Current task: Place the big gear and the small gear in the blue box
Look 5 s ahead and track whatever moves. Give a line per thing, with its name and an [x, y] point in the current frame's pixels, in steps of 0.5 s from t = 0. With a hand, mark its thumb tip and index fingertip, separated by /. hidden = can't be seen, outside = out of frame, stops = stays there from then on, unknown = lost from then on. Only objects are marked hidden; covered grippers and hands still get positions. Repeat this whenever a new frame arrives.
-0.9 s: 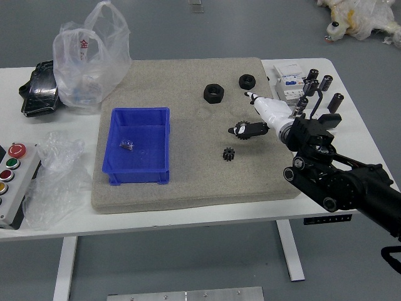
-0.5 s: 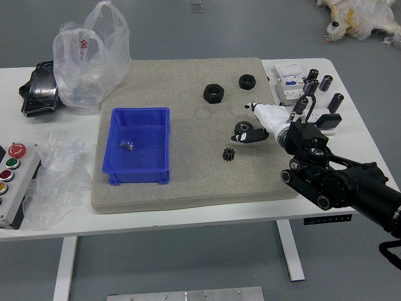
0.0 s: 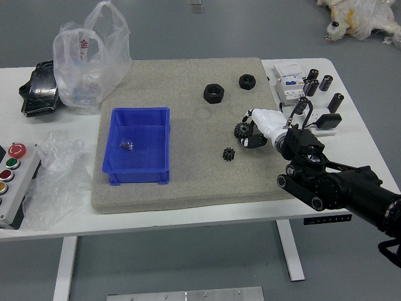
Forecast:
big black gear: [243, 131] [217, 124] [146, 149] [137, 155] [143, 161] [157, 143] stops
small black gear: [229, 154] [229, 154] hidden hidden hidden hidden [229, 154] [229, 154] [225, 146] [184, 136] [145, 135]
white and black robot hand: [240, 139]/[244, 122] [217, 134]/[215, 113] [151, 162]/[140, 136] [142, 168]/[131, 142] [152, 167]/[138, 138] [160, 152]/[147, 107] [205, 158]/[205, 124] [226, 161]/[228, 140] [225, 153]/[224, 138] [187, 145]/[181, 129] [151, 146]/[141, 127]

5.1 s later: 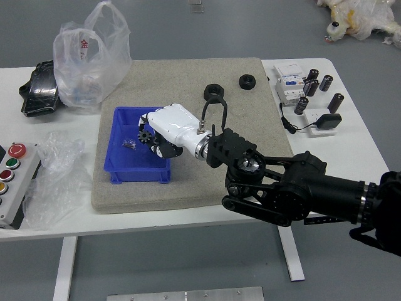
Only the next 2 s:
small black gear: [145, 137] [154, 159] stops
white and black robot hand: [152, 147]/[141, 129] [150, 153]/[142, 115] [175, 119]/[181, 82] [254, 102]/[262, 81] [304, 106]/[314, 77]

